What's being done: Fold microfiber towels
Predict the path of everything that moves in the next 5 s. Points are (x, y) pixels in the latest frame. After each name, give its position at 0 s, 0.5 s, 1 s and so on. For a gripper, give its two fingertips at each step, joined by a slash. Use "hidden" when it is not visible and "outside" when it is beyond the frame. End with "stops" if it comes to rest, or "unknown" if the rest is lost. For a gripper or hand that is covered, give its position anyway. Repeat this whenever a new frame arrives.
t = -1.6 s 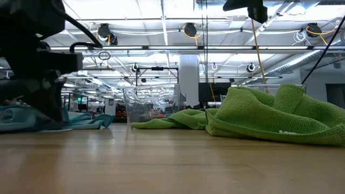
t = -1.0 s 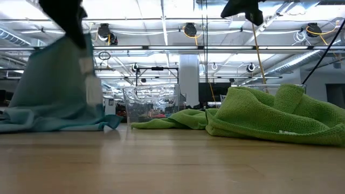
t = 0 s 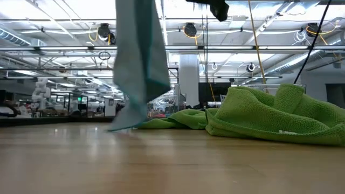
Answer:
light blue microfiber towel: (140, 46) (144, 38) (148, 31) (147, 27) (146, 25) (150, 26) (147, 25) (150, 28) (147, 26) (149, 31) (152, 36)
robot's right gripper: outside (175, 2)/(182, 17) outside/(173, 1) (168, 5)/(183, 20) (171, 25)/(180, 35) (175, 37)/(180, 42) (176, 38)/(177, 40) (179, 37)/(182, 42) (182, 42)/(182, 42) (197, 40)/(197, 40) outside

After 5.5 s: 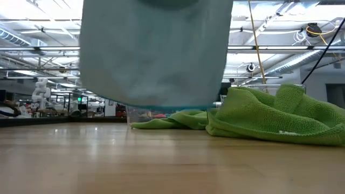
light blue microfiber towel: (155, 40) (151, 46) (108, 70) (110, 89) (119, 100) (116, 97) (112, 96) (107, 97) (102, 97) (100, 94) (104, 92)
robot's left gripper: outside outside outside outside (69, 50)/(69, 50) (65, 51)/(65, 51) (45, 17)/(45, 17) (61, 38)/(61, 38) (59, 51)/(59, 51) (57, 43)/(57, 42) (62, 41)/(62, 41)
robot's right gripper: outside outside outside (192, 15)/(192, 15) (200, 61)/(200, 61) (192, 54)/(192, 54) (189, 38)/(189, 38) (185, 55)/(185, 55) (190, 61)/(190, 61) (190, 63)/(190, 63) (187, 57)/(187, 57)

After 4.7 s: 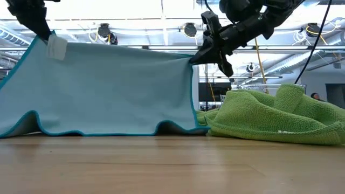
light blue microfiber towel: (100, 93) (106, 93) (110, 98) (111, 102) (108, 105) (108, 104) (107, 105) (108, 108) (109, 106) (113, 102) (117, 103)
robot's left gripper: (53, 44)/(53, 44) (60, 42)/(60, 42) (53, 63)/(53, 63) (51, 65)/(51, 65) (40, 81)/(40, 80) (41, 77)/(41, 77) (34, 79)/(34, 79) (32, 79)/(32, 79) (41, 75)/(41, 75) (54, 71)/(54, 71) (64, 71)/(64, 71)
robot's right gripper: (191, 63)/(191, 63) (189, 60)/(189, 60) (192, 63)/(192, 63) (199, 68)/(199, 68) (202, 74)/(202, 74) (201, 73)/(201, 73) (202, 74)/(202, 74) (197, 86)/(197, 86) (188, 79)/(188, 79) (191, 70)/(191, 70) (189, 66)/(189, 66)

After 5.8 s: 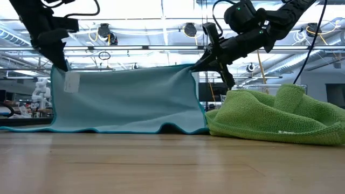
light blue microfiber towel: (123, 103) (119, 106) (116, 108) (112, 112) (108, 115) (105, 119) (107, 121) stops
green microfiber towel: (280, 117) (280, 117) (280, 117) (280, 117) (280, 117) (281, 118) (283, 118) (295, 119) (313, 119) (332, 119) (332, 119)
robot's left gripper: (67, 72)/(67, 72) (56, 79)/(56, 79) (51, 83)/(51, 83) (48, 88)/(48, 88) (44, 88)/(44, 88) (42, 87)/(42, 87) (48, 86)/(51, 81) (48, 87)/(52, 80) (46, 86)/(50, 80) (61, 81)/(63, 73) (39, 99)/(46, 92)
robot's right gripper: (191, 70)/(191, 70) (194, 74)/(194, 74) (198, 80)/(198, 80) (204, 83)/(204, 83) (205, 86)/(205, 86) (208, 86)/(211, 90) (230, 95)/(237, 102) (260, 119)/(264, 123) outside (303, 86)/(308, 90) (233, 61)/(239, 68)

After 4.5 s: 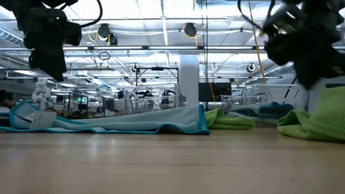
robot's left gripper: (61, 81)/(63, 73) (39, 99)/(46, 92) (18, 102)/(35, 93) (15, 108)/(35, 102) (45, 93)/(56, 87) (32, 103)/(34, 100) (22, 107)/(20, 102) (21, 105)/(21, 104) stops
robot's right gripper: (303, 86)/(308, 90) (233, 61)/(239, 68) (228, 66)/(236, 74) (229, 66)/(236, 74) (230, 65)/(238, 74) (230, 65)/(238, 74) (230, 65)/(238, 74) (227, 62)/(234, 71) (216, 61)/(223, 72) (192, 83)/(199, 97) (193, 103)/(206, 119)

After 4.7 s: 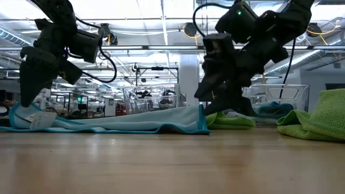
light blue microfiber towel: (108, 122) (108, 122) (108, 122) (108, 122) (107, 122) (107, 122) (107, 122) (107, 121) (110, 113) (128, 91) (159, 62)
robot's left gripper: (22, 105)/(22, 105) (25, 105)/(24, 105) (25, 105)/(25, 105) (25, 105)/(25, 105) (23, 104)/(23, 104) (23, 105)/(23, 104) (27, 105)/(27, 105) (29, 106)/(28, 106) (25, 93)/(25, 93) (35, 33)/(35, 33) outside
robot's right gripper: (195, 98)/(203, 113) (191, 103)/(205, 120) (191, 107)/(203, 120) (191, 108)/(204, 120) (177, 118)/(190, 131) (177, 115)/(189, 128) (180, 119)/(188, 127) (184, 124)/(185, 124) (187, 89)/(187, 89) (199, 19)/(199, 19) outside

